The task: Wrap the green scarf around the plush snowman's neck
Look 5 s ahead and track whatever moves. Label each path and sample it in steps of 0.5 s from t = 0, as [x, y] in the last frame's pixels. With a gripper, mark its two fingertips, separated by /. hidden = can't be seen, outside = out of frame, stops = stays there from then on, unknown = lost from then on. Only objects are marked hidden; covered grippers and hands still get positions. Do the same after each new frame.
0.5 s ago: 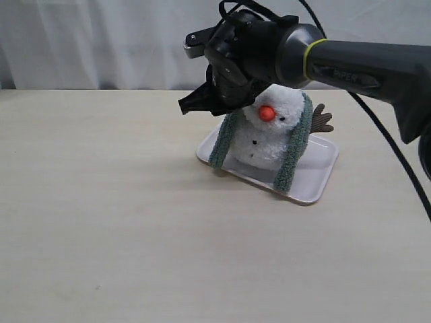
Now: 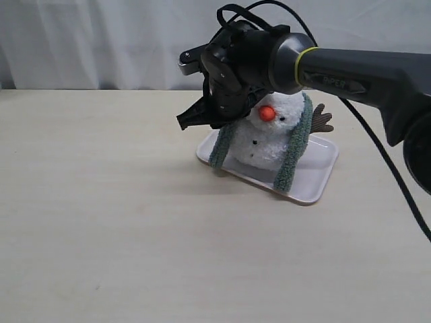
robot's right gripper: [219, 124]/[228, 120] [219, 80]/[247, 70] [229, 87]/[249, 84] [224, 110]/[243, 106] [221, 121]/[239, 117] [222, 92]/[241, 86] [228, 106]/[246, 101] [227, 100]/[246, 95] [225, 102]/[244, 96] [221, 62]/[223, 61] [281, 12]/[285, 11]

